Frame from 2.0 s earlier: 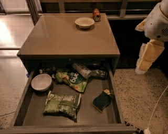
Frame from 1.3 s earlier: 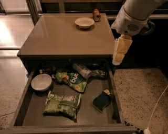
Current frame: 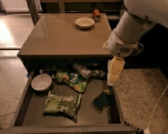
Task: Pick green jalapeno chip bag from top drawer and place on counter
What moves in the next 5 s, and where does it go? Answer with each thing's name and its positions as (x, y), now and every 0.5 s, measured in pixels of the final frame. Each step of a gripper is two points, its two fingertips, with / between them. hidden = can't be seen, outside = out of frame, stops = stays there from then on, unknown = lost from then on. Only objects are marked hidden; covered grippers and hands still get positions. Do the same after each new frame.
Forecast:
robot gripper: (111, 84)/(103, 46) (115, 97)/(101, 58) (121, 106)/(102, 66) (110, 97)/(96, 62) (104, 93)/(92, 60) (102, 95)/(92, 61) (97, 103)/(89, 69) (96, 104)/(88, 69) (95, 107)/(86, 72) (94, 111)/(84, 76) (93, 114)/(82, 79)

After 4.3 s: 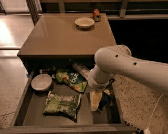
robot gripper: (94, 110)/(85, 75) (93, 113)/(83, 78) (87, 111)/(77, 77) (81, 109)/(72, 77) (81, 112)/(72, 79) (80, 115)/(71, 82) (78, 118)/(70, 84) (76, 121)/(68, 87) (73, 122)/(65, 89) (69, 122)/(62, 90) (64, 118)/(59, 86)

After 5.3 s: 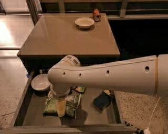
green jalapeno chip bag: (62, 105) (62, 105) (62, 105) (62, 105) (62, 105) (62, 106) (62, 106) (61, 105) (59, 103) (60, 103) (64, 101)
robot gripper: (61, 116)/(57, 84) (61, 115)/(57, 83) (61, 114)/(56, 82) (63, 115)/(58, 83) (65, 116)/(60, 84) (66, 118)/(62, 87) (67, 118)/(64, 91) (67, 115)/(65, 96) (65, 111)/(65, 102) (66, 110)/(65, 103) (70, 108)/(69, 101)

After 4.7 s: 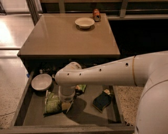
green jalapeno chip bag: (60, 103) (66, 100) (69, 95) (70, 88) (71, 81) (70, 72) (69, 63) (71, 61) (77, 55) (79, 51) (79, 45)
robot gripper: (66, 110)/(65, 103) (72, 107)/(71, 100) (74, 101)/(73, 95) (75, 95)/(74, 88) (77, 88)/(76, 82) (75, 79)/(74, 73) (73, 69)/(72, 64) (75, 68)/(74, 62) (81, 63)/(80, 57) (82, 59)/(82, 54) (83, 54)/(82, 48)

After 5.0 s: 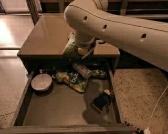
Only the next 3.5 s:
green jalapeno chip bag: (79, 45) (78, 42) (76, 39) (74, 38) (71, 39) (68, 40) (68, 40) (68, 42)
robot gripper: (83, 54)/(82, 48) (81, 50)/(81, 45) (80, 47)/(79, 42) (77, 46)/(77, 41) (74, 46)/(73, 41) (72, 46)/(71, 41) (72, 46)/(71, 41) (72, 48)/(71, 38)

